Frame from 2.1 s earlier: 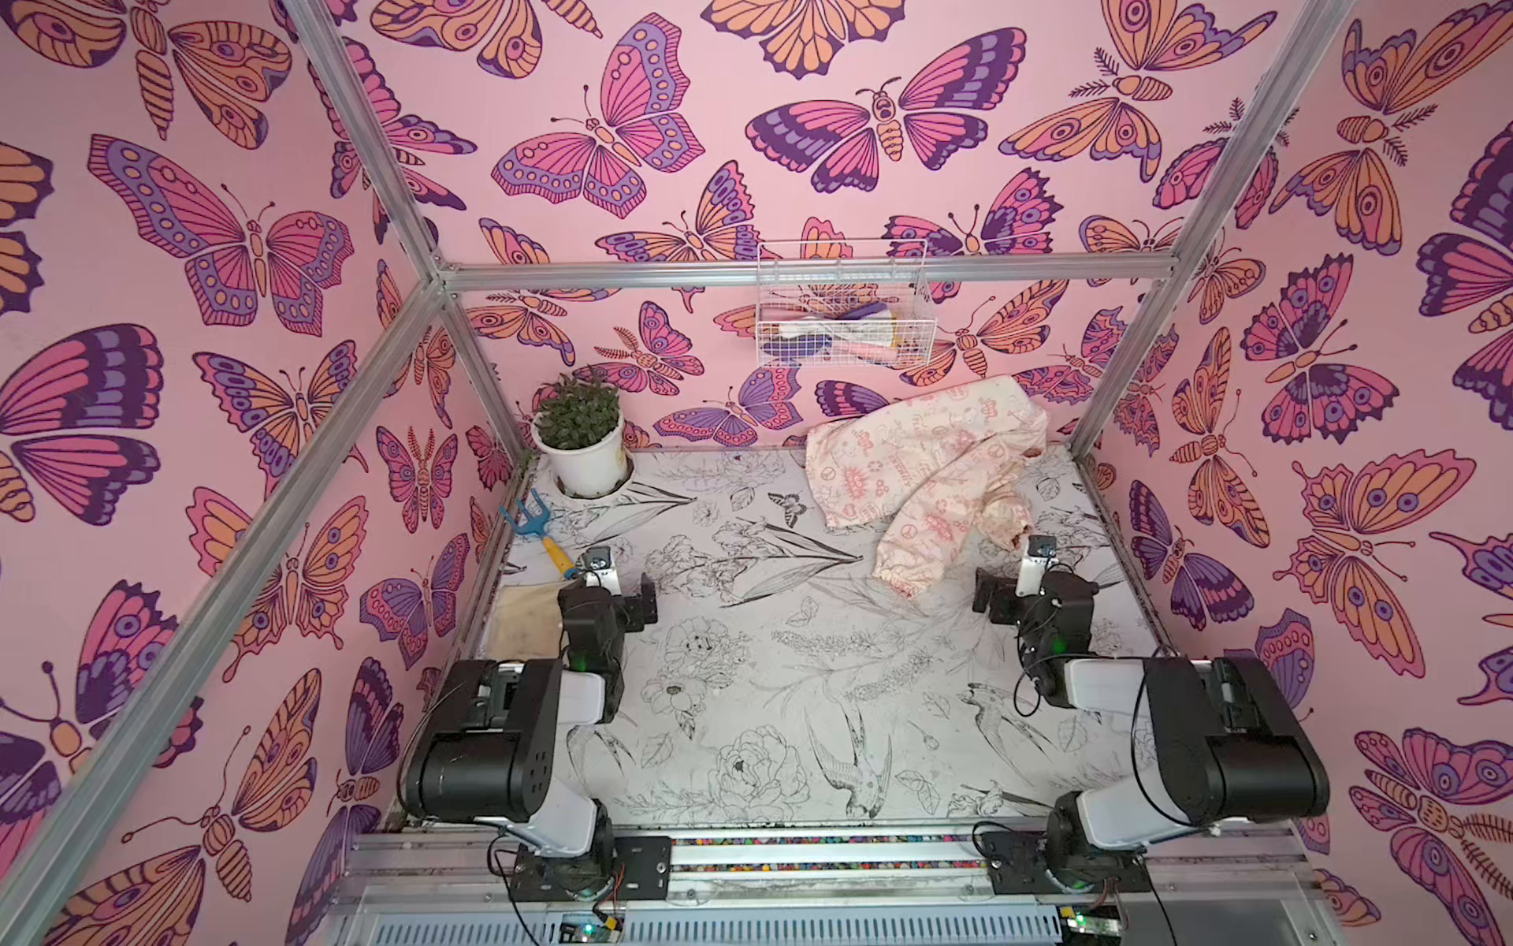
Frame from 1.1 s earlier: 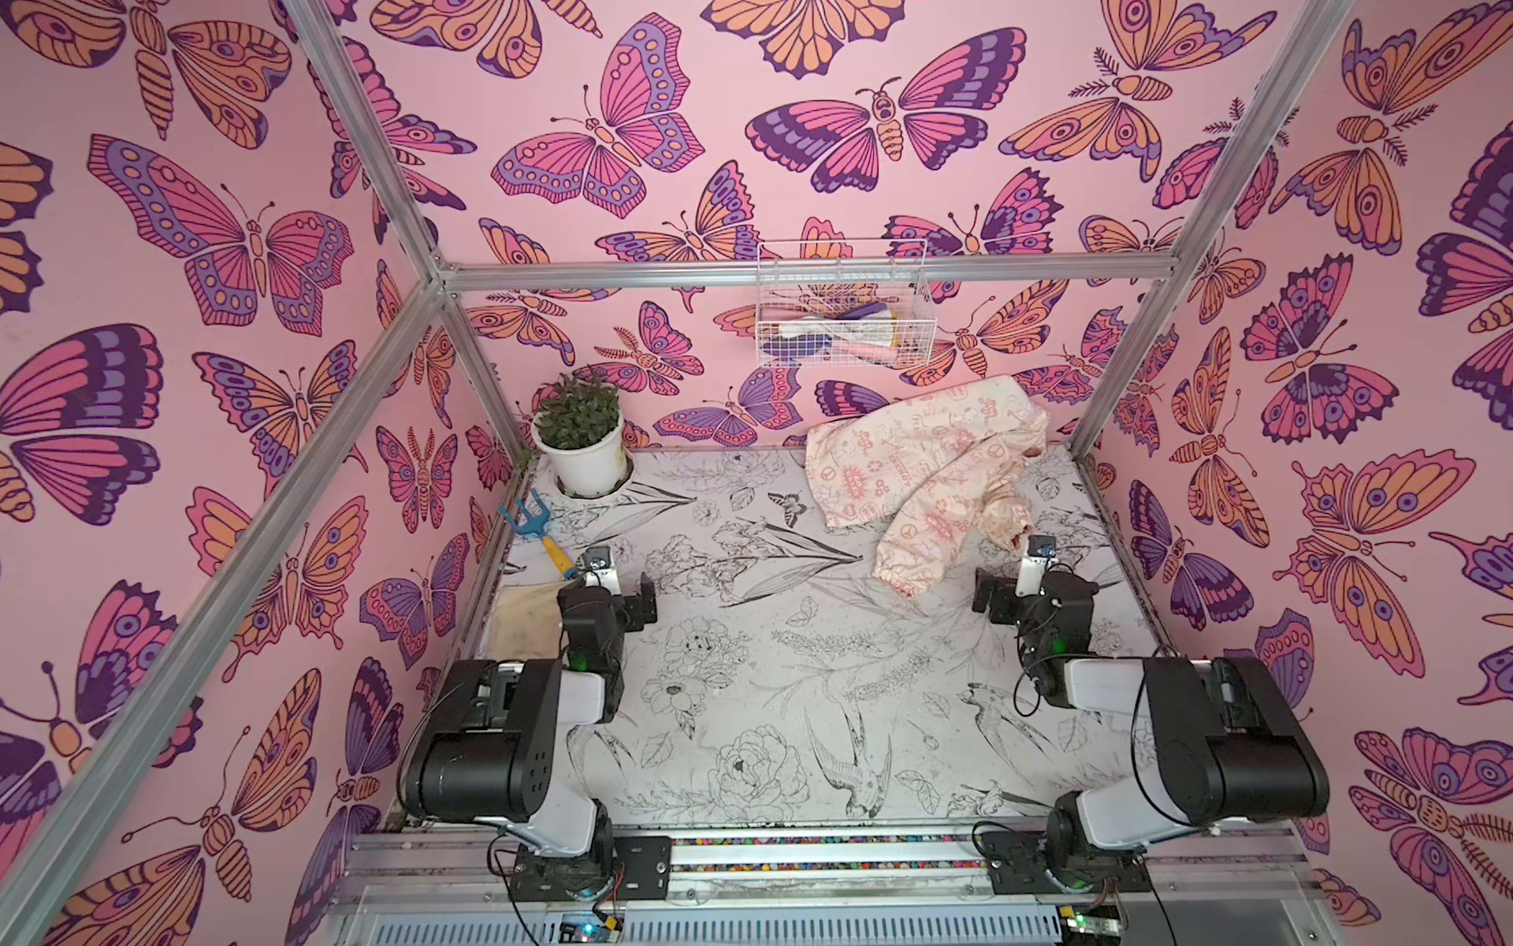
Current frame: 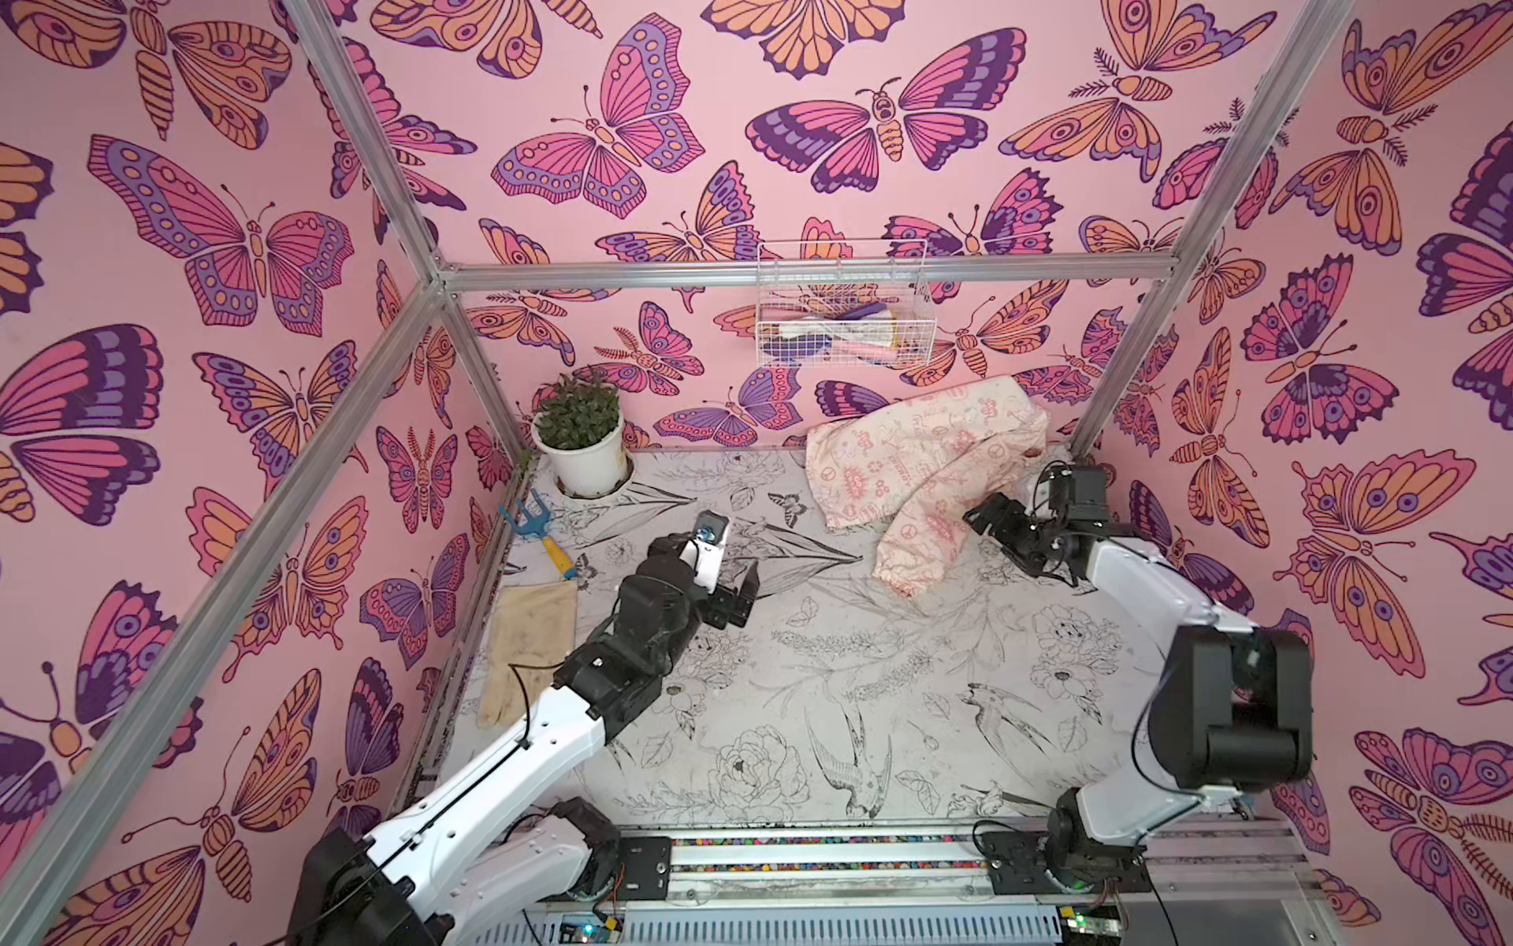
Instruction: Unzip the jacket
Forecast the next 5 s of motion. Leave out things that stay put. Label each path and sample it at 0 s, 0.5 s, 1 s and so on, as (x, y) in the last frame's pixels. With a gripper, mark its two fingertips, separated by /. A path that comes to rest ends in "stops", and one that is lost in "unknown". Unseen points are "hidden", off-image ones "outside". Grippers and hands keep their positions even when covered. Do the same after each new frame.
cream hooded jacket with pink print: (931, 473) (929, 473) (917, 483) (898, 507) (894, 513) (894, 513) (894, 513) (894, 513) (893, 514) (887, 516) (856, 518)
robot's left gripper: (693, 536)/(755, 563) (699, 566)/(759, 604) (721, 590)/(774, 638) (744, 604)/(793, 660) (798, 593)/(837, 652) (892, 567)/(925, 612) (891, 552)/(921, 590) (870, 557)/(896, 589) (874, 585)/(886, 603) (860, 569)/(860, 570) (749, 458)/(750, 459)
robot's right gripper: (968, 516)/(1004, 546) (922, 533)/(947, 555) (880, 549)/(880, 549) (802, 575)/(829, 578) (987, 533)/(1037, 551) (1027, 575)/(1080, 597) (1017, 600)/(1070, 619) (1002, 611)/(1050, 627) (995, 614)/(1041, 629) (990, 614)/(1035, 633) (948, 592)/(992, 611)

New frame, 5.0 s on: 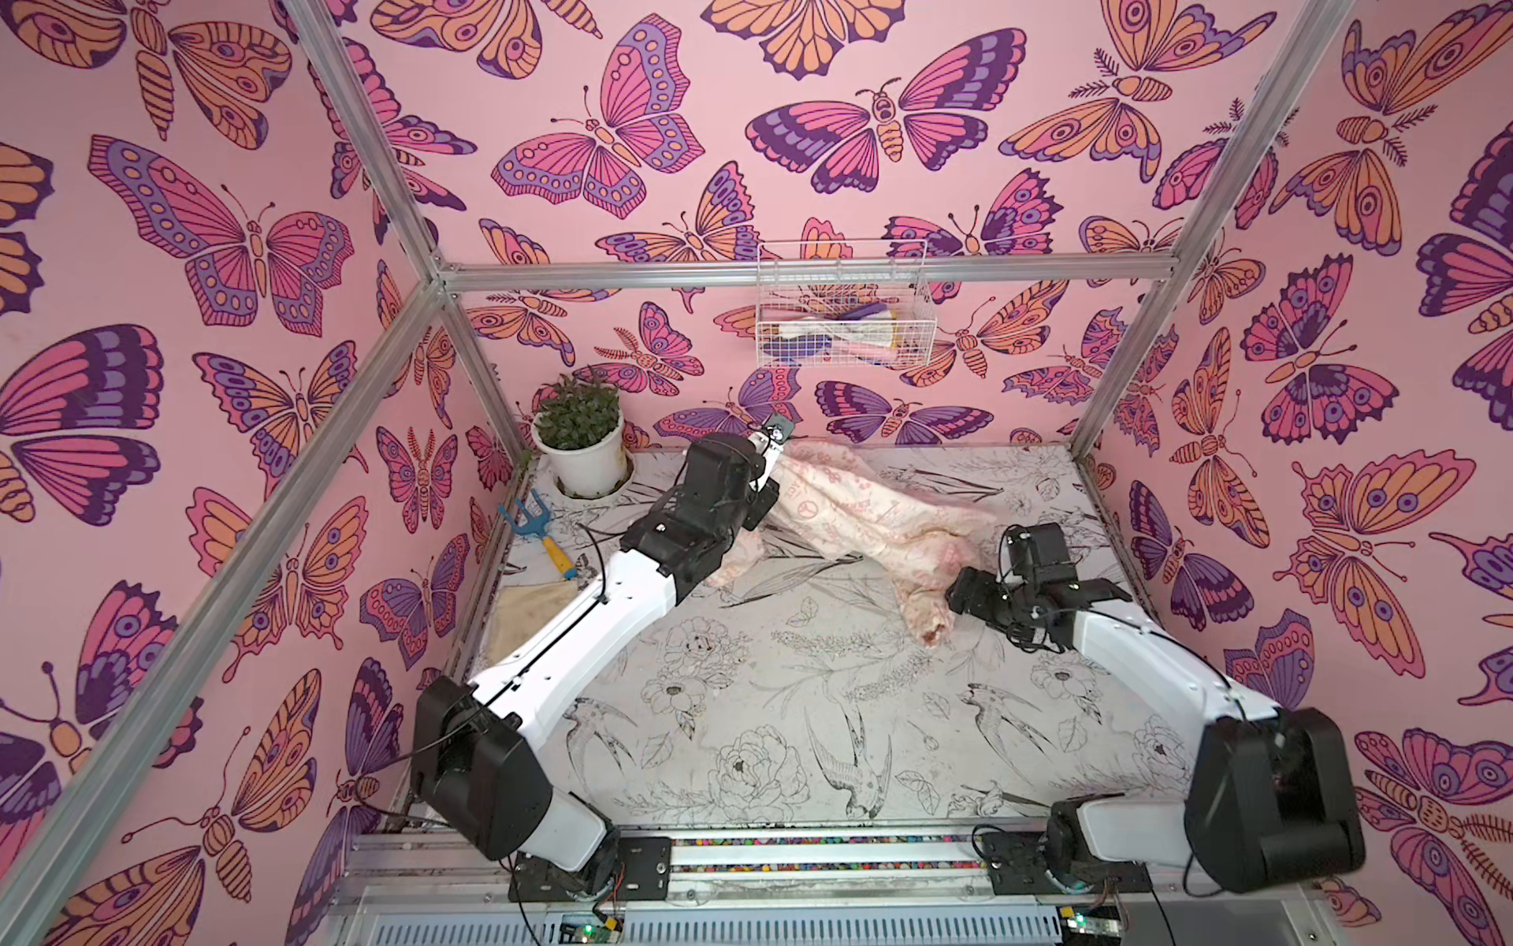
cream hooded jacket with pink print: (856, 518) (816, 525) (804, 511) (828, 523) (870, 607) (886, 665) (873, 689) (872, 691) (872, 691) (872, 684) (871, 676)
robot's left gripper: (749, 458)/(750, 459) (710, 451)/(711, 452) (677, 426)/(678, 426) (545, 394)/(547, 394) (471, 488)/(472, 487) (660, 629)/(667, 629) (628, 561)/(688, 562) (598, 591)/(666, 601) (636, 606)/(694, 623) (671, 595)/(721, 622) (725, 567)/(767, 599)
robot's right gripper: (948, 592)/(992, 611) (875, 615)/(918, 626) (931, 628)/(933, 628) (1209, 520)/(1212, 521) outside (1201, 579)/(1204, 580) (1083, 564)/(1137, 584) (998, 734)/(1067, 761) (961, 759)/(973, 762) (922, 507)/(923, 507) (867, 456)/(888, 479)

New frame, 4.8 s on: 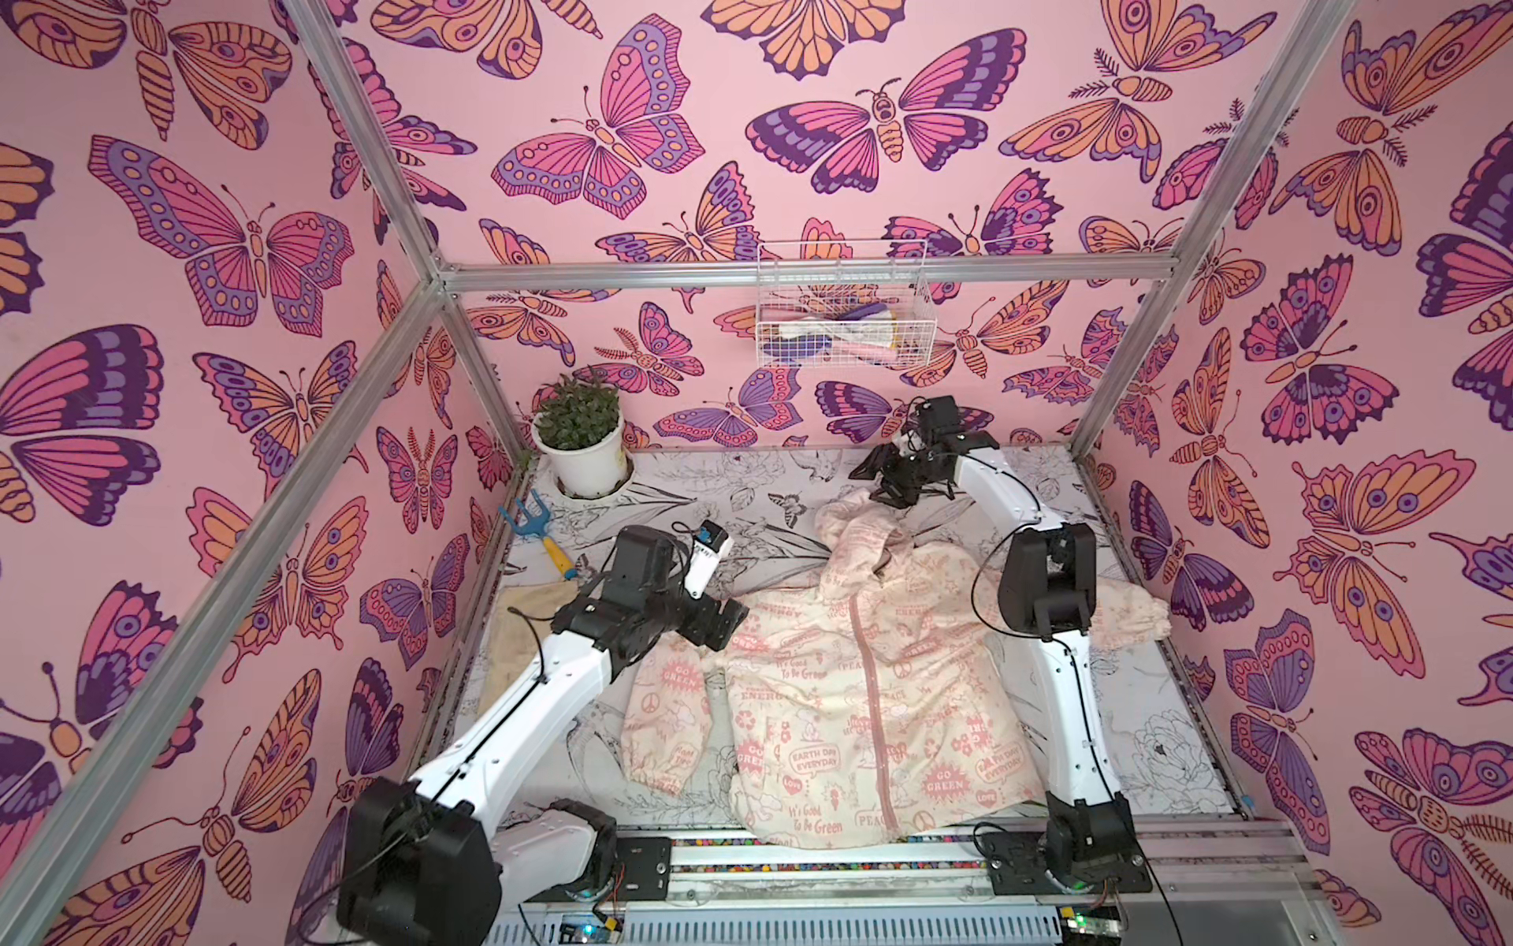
robot's left gripper: (703, 580)/(748, 609) (789, 528)/(828, 561) (887, 499)/(923, 542) (860, 526)/(880, 547) (782, 457)/(803, 467) (737, 453)/(771, 460) (779, 511)/(816, 518) (795, 502)/(795, 502) (774, 470)/(802, 475) (813, 490)/(843, 501) (777, 492)/(787, 496)
robot's right gripper: (852, 472)/(871, 491) (959, 402)/(988, 421) (976, 523)/(1014, 538) (980, 535)/(1018, 551) (965, 547)/(998, 561) (964, 555)/(993, 568) (914, 536)/(939, 544) (988, 606)/(993, 610) (979, 547)/(1008, 564) (939, 521)/(975, 535) (942, 527)/(975, 539)

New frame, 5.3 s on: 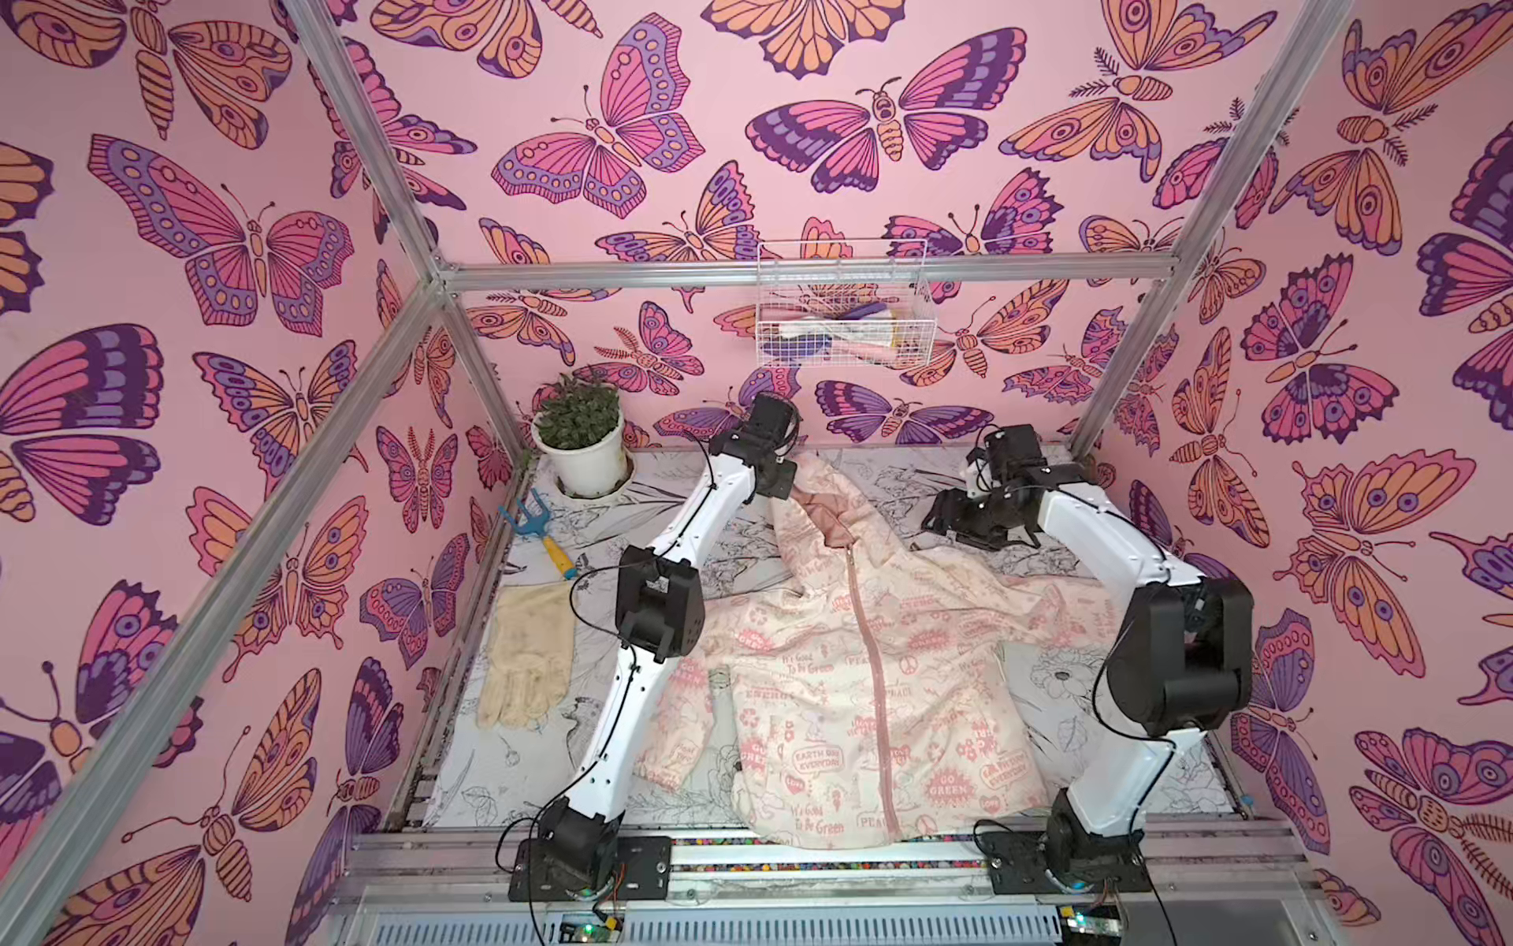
robot's left gripper: (776, 481)/(777, 481) (798, 444)/(799, 444) (799, 441)/(799, 441) (801, 442)/(801, 442) (801, 449)/(801, 449) (795, 454)/(795, 454) (794, 459)/(795, 459) (731, 476)/(785, 481) (781, 529)/(825, 531) (796, 489)/(815, 488) (772, 477)/(773, 477)
robot's right gripper: (923, 524)/(955, 535) (865, 482)/(899, 482) (832, 504)/(871, 499) (843, 453)/(868, 450) (835, 503)/(873, 497) (807, 480)/(845, 471) (817, 454)/(840, 448) (842, 450)/(843, 449) (857, 431)/(857, 431) (865, 436)/(865, 435) (878, 445)/(881, 444)

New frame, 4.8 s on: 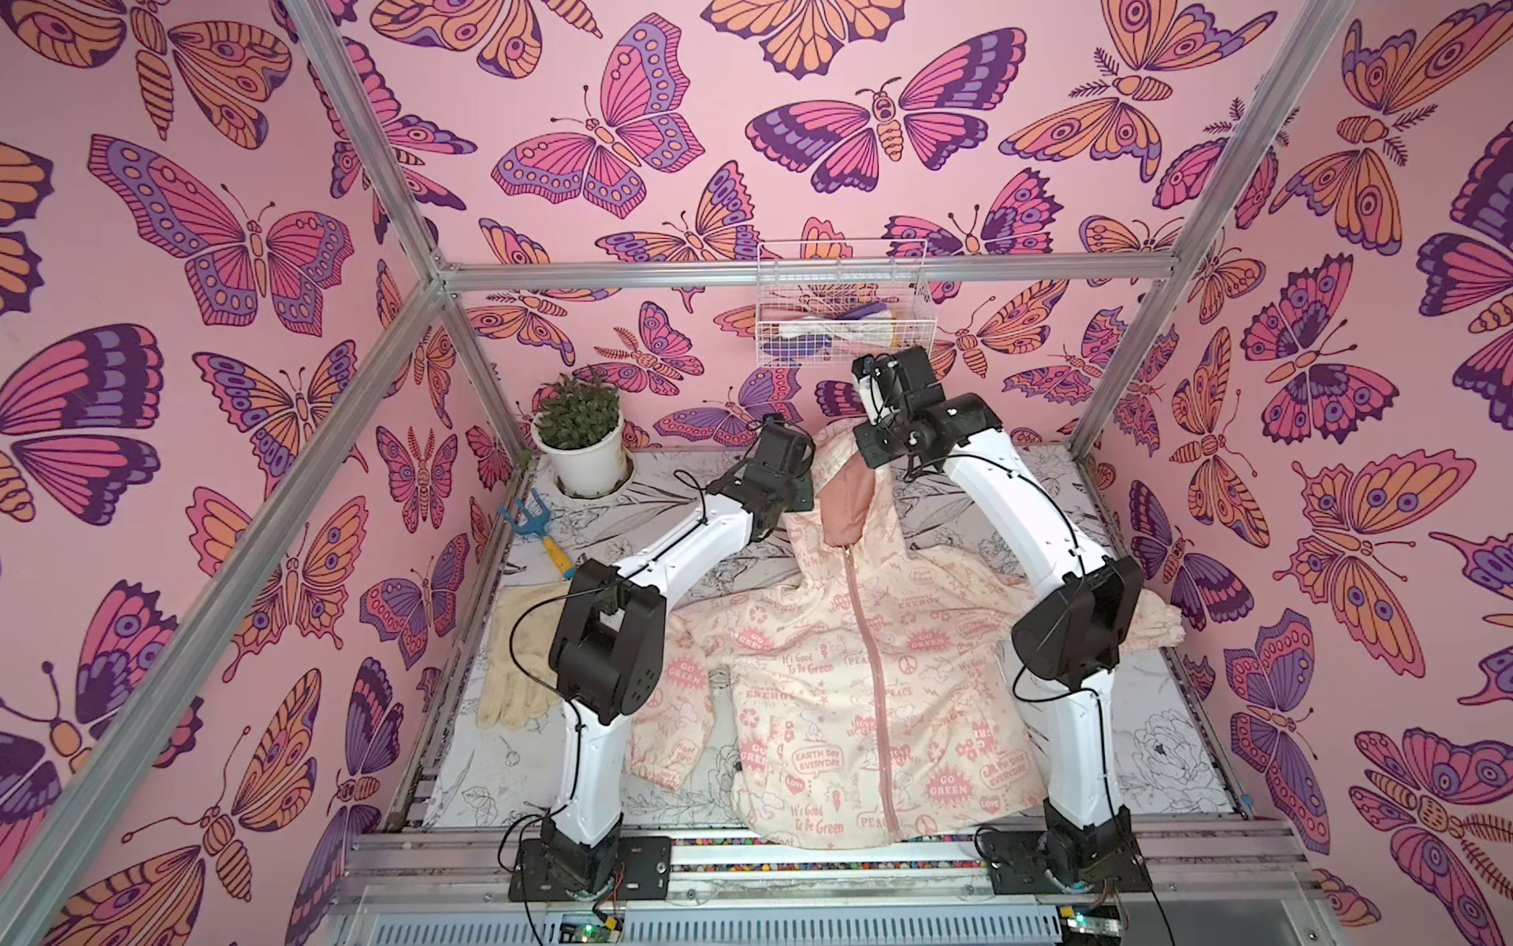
robot's left gripper: (791, 483)/(792, 483) (777, 484)/(778, 484) (807, 500)/(838, 513) (781, 474)/(800, 478) (771, 485)/(771, 485) (762, 490)/(762, 490) (756, 491)/(756, 491) (761, 467)/(761, 467) (753, 479)/(759, 478) (716, 499)/(732, 496) (646, 564)/(704, 552)
robot's right gripper: (875, 435)/(876, 434) (874, 456)/(875, 455) (862, 447)/(863, 447) (864, 446)/(864, 446) (863, 447)/(872, 444) (859, 470)/(883, 466) (856, 473)/(882, 469) (890, 455)/(890, 455) (894, 470)/(900, 468) (896, 505)/(921, 503) (895, 525)/(925, 530)

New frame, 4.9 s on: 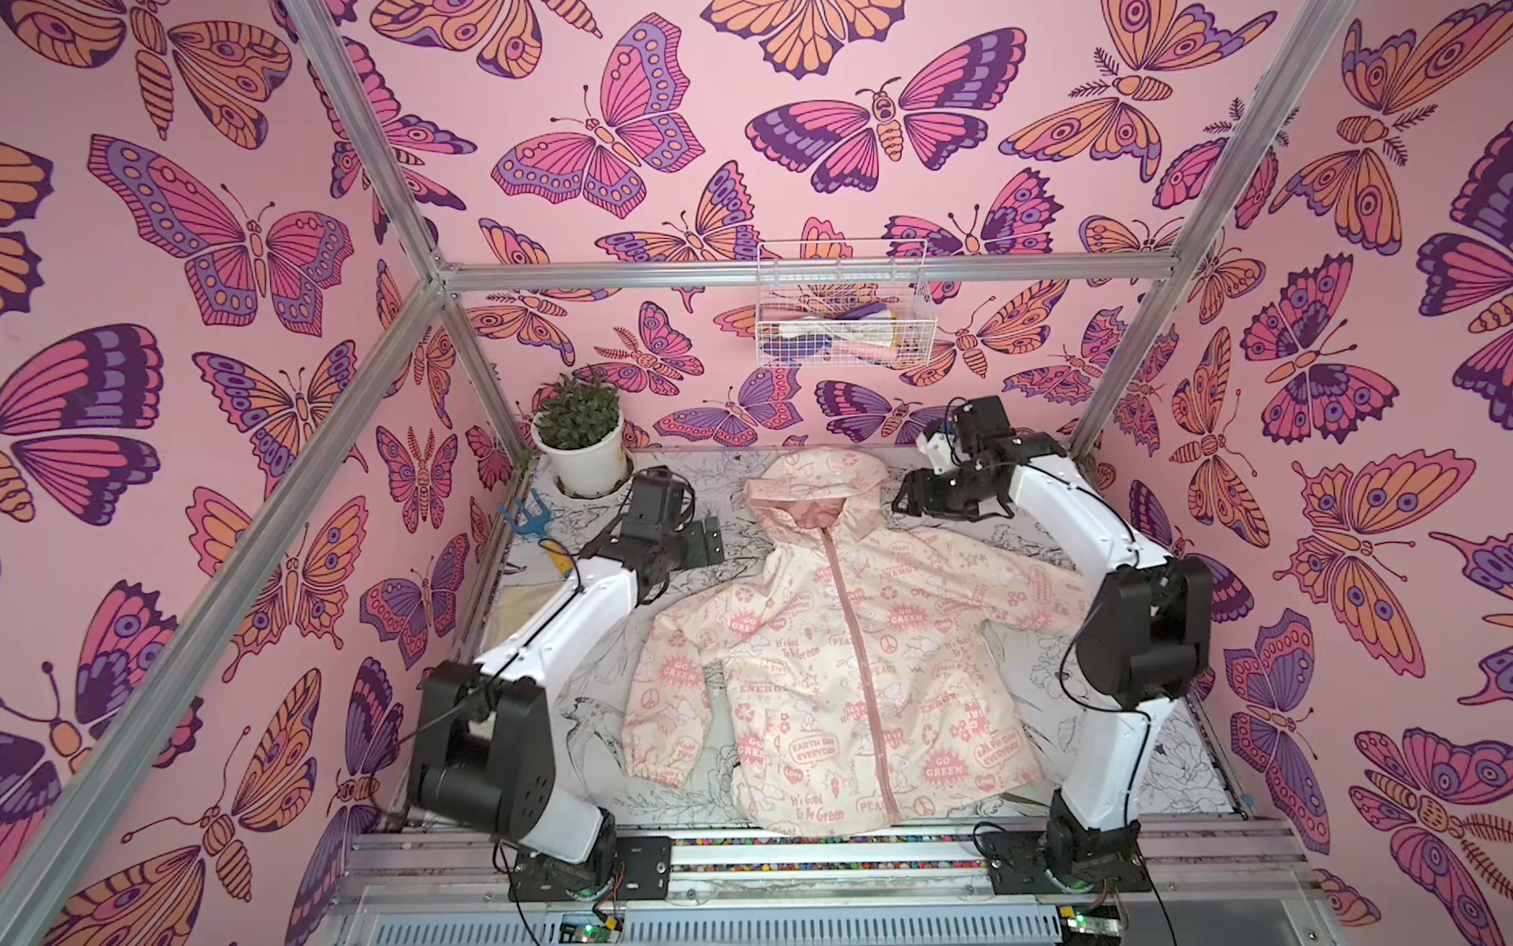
cream hooded jacket with pink print: (860, 646) (860, 646) (858, 645) (853, 644) (848, 644) (846, 643) (846, 643) (846, 643) (839, 631) (833, 614) (826, 597)
robot's left gripper: (659, 547)/(715, 538) (625, 716)/(683, 683) (628, 785)/(671, 740) (654, 730)/(656, 728) (545, 661)/(562, 645) (520, 615)/(580, 576) (659, 553)/(715, 551) (720, 585)/(765, 592) (715, 575)/(718, 574) (672, 507)/(706, 505) (664, 645)/(714, 639)
robot's right gripper: (894, 508)/(924, 511) (895, 637)/(929, 648) (910, 632)/(939, 641) (913, 631)/(941, 637) (902, 622)/(931, 628) (942, 583)/(973, 595) (926, 574)/(954, 582) (940, 612)/(970, 622) (923, 582)/(943, 591) (918, 523)/(948, 534) (961, 638)/(1000, 659)

